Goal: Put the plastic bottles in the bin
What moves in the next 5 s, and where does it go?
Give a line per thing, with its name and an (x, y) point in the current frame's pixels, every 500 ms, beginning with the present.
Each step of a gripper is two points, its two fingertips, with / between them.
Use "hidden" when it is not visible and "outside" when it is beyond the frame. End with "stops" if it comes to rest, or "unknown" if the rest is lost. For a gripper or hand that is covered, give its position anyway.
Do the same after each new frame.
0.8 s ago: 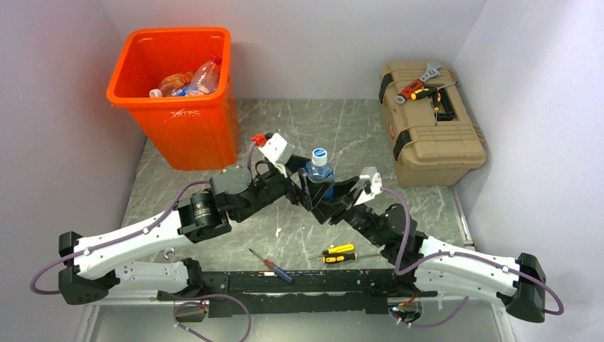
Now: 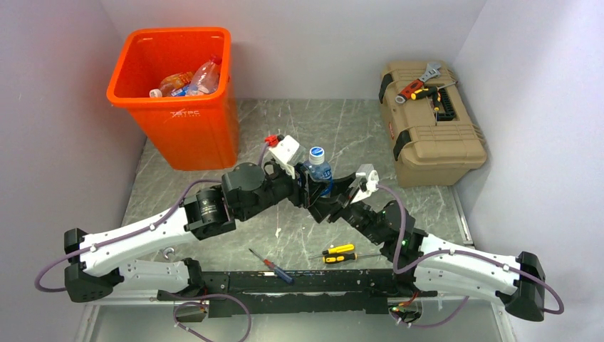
clear plastic bottle with blue label: (317, 174) (297, 185) (294, 213) (315, 216) (312, 214) (310, 211) (310, 207) (309, 204) (293, 155) hidden hidden
robot's left gripper: (317, 171)/(330, 182) (300, 176)/(311, 193) (308, 200)/(308, 225) (329, 206)/(328, 229) (315, 162)/(324, 195) (325, 170)/(332, 195) (320, 168)/(330, 199) (317, 176)/(322, 188) (306, 136)/(314, 146) (233, 26)/(250, 32) (176, 3)/(190, 5)
robot's right gripper: (298, 194)/(309, 181) (316, 206)/(330, 177) (305, 240)/(306, 203) (302, 240)/(300, 217) (299, 235)/(299, 215) (297, 232)/(298, 213) (297, 229)/(298, 210) (297, 225)/(299, 207) (312, 216)/(327, 187) (329, 217)/(346, 195) (309, 224)/(326, 204)

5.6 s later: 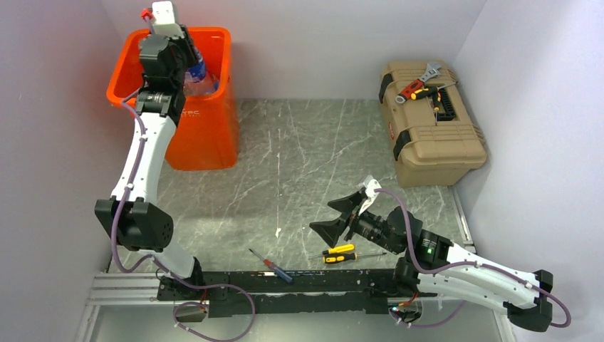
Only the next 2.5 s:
clear plastic bottle with blue label: (195, 70) (193, 84) hidden hidden hidden (192, 86)
robot's left gripper: (179, 41)/(190, 40) (142, 61)/(175, 53) (183, 54)/(221, 57) (266, 138)/(293, 154) (254, 146)/(285, 148) (246, 145)/(277, 153)
robot's right gripper: (310, 223)/(327, 203) (313, 215)/(332, 196) (320, 199)/(344, 182) (328, 186)/(357, 179) (332, 161)/(358, 164) (347, 157)/(370, 164)

